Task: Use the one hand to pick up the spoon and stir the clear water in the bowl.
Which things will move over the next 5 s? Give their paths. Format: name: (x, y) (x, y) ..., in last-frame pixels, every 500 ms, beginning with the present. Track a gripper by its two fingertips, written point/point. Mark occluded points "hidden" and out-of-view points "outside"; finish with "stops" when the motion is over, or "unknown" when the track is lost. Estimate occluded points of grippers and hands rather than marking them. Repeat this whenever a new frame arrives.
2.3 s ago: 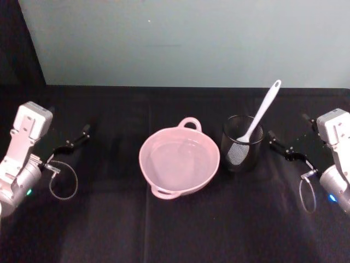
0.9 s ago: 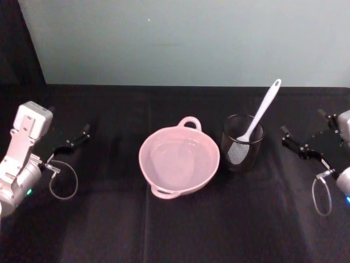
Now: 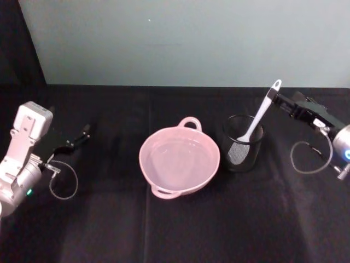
pale gray spatula spoon: (254, 124) (254, 124) (254, 124) (253, 124) (255, 118) (250, 97) (230, 68) (199, 80) (184, 114) (175, 127) (166, 124)
robot's right gripper: (270, 94)/(294, 96) (257, 90)/(279, 94) (259, 90)/(278, 93) (265, 91)/(274, 92) (269, 91)/(272, 91) (270, 57)/(274, 56) (255, 14)/(260, 12) (196, 48)/(199, 45) (185, 88)/(187, 85) (176, 113)/(179, 109) (165, 100)/(168, 97)

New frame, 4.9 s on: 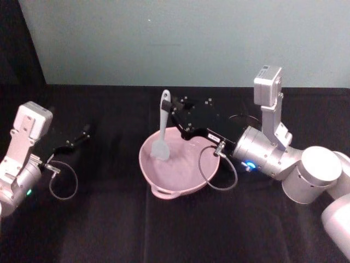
pale gray spatula spoon: (163, 129) (180, 115) (182, 129) (170, 128) (176, 121) (188, 126) (172, 136) (173, 122) (185, 126) (176, 143) (172, 127)
robot's right gripper: (163, 106)/(166, 103) (181, 89)/(184, 86) (184, 108)/(188, 105) (166, 104)/(169, 101) (178, 89)/(182, 86) (189, 102)/(193, 99) (171, 111)/(174, 107) (171, 96)/(175, 93) (188, 101)/(192, 98) (176, 121)/(180, 118) (168, 103)/(172, 100)

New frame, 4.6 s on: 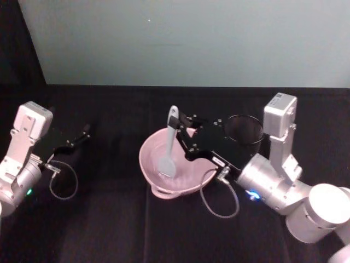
pale gray spatula spoon: (170, 144) (172, 123) (171, 132) (169, 140) (170, 142) (173, 143) (175, 144) (172, 130) (192, 120) (183, 139) (165, 137)
robot's right gripper: (171, 120)/(175, 117) (173, 100)/(177, 97) (193, 98)/(197, 95) (175, 119)/(179, 116) (169, 100)/(173, 97) (197, 91)/(201, 89) (179, 118)/(183, 115) (164, 105)/(168, 102) (192, 92)/(196, 90) (186, 116)/(189, 113) (160, 115)/(164, 112)

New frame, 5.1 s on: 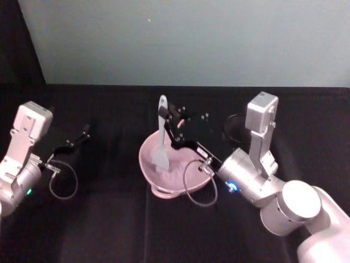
pale gray spatula spoon: (162, 135) (183, 118) (190, 129) (199, 117) (219, 102) (236, 107) (252, 112) (257, 121) (255, 126) stops
robot's right gripper: (161, 111)/(164, 108) (182, 94)/(186, 91) (190, 102)/(194, 99) (203, 87)/(207, 85) (233, 59)/(236, 58) (281, 48)/(285, 48) (281, 71)/(284, 71) (275, 89)/(278, 90) (273, 94)/(275, 94) (270, 92)/(277, 94) (264, 91)/(281, 94)

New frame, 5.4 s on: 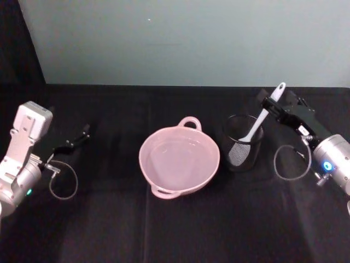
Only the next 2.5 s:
robot's right gripper: (261, 95)/(287, 95) (264, 106)/(297, 96) (283, 115)/(320, 106) (313, 119)/outside (314, 125)/outside (314, 125)/outside

